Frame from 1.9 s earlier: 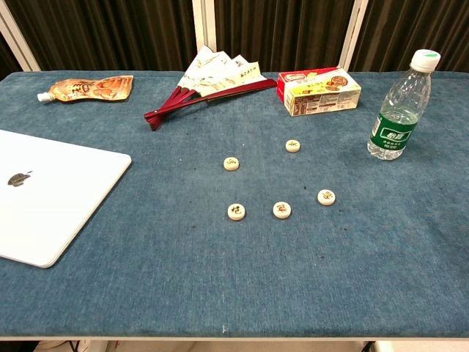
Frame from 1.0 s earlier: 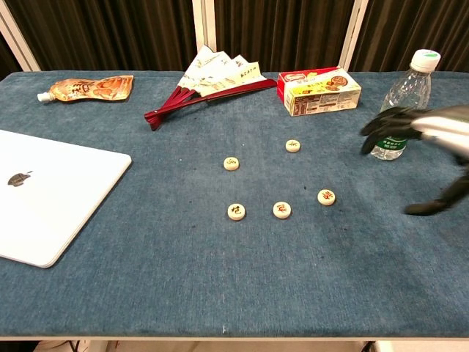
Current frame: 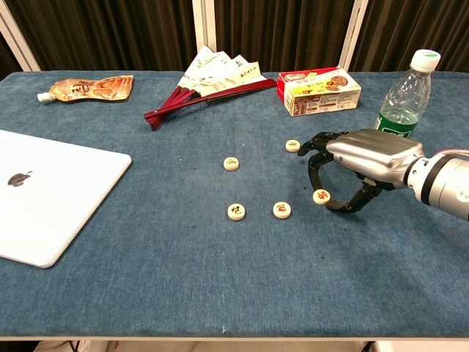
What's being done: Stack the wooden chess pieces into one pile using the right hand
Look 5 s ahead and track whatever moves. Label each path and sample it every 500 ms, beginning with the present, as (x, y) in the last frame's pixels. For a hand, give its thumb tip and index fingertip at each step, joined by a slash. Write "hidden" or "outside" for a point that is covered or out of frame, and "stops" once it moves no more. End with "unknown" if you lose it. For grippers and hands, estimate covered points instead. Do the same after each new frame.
wooden chess piece with red character: (321, 197) (273, 192) (252, 201) (238, 206) stops
wooden chess piece with black character: (231, 164) (231, 164) hidden hidden hidden (231, 164) (231, 164) (227, 161) (245, 185) (245, 199) (236, 200)
five-fingered robot hand: (328, 205)/(319, 189) (280, 199)/(268, 183) (258, 207)/(247, 192) (245, 212)/(232, 196) (247, 191)/(230, 173) (237, 164)/(224, 147) (239, 169)/(230, 157) (234, 166)/(227, 154) (254, 190)/(243, 177) (255, 203)/(243, 190) (245, 204)/(233, 191)

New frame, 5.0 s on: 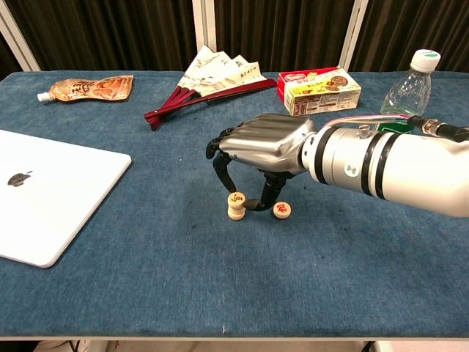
wooden chess piece with red character: (282, 210) (282, 210) (282, 210) (281, 208) (277, 194) (248, 188) (237, 192) (235, 196) stops
five-fingered robot hand: (245, 204)/(233, 191) (254, 195)/(235, 178) (306, 207)/(285, 191) (290, 215)/(272, 200) (283, 202)/(268, 187) (253, 198)/(239, 184) (243, 201)/(227, 187) (244, 192)/(225, 176) (266, 152)/(248, 134) (287, 145)/(273, 126) (292, 150)/(280, 134)

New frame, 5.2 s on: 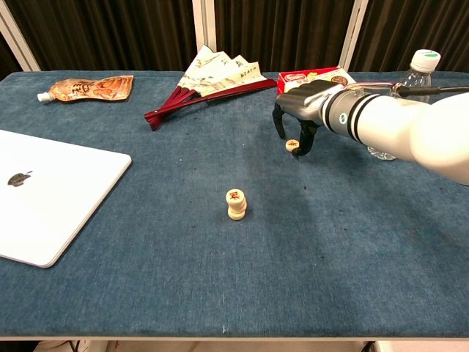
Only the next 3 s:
wooden chess piece with black character: (292, 146) (289, 142) (253, 153) (245, 178) (239, 190) (234, 194) (234, 194)
five-fingered robot hand: (294, 153)/(283, 137) (291, 149)/(284, 136) (257, 163)/(245, 147) (251, 187)/(237, 172) (245, 197)/(230, 183) (252, 181)/(233, 163) (265, 153)/(243, 131)

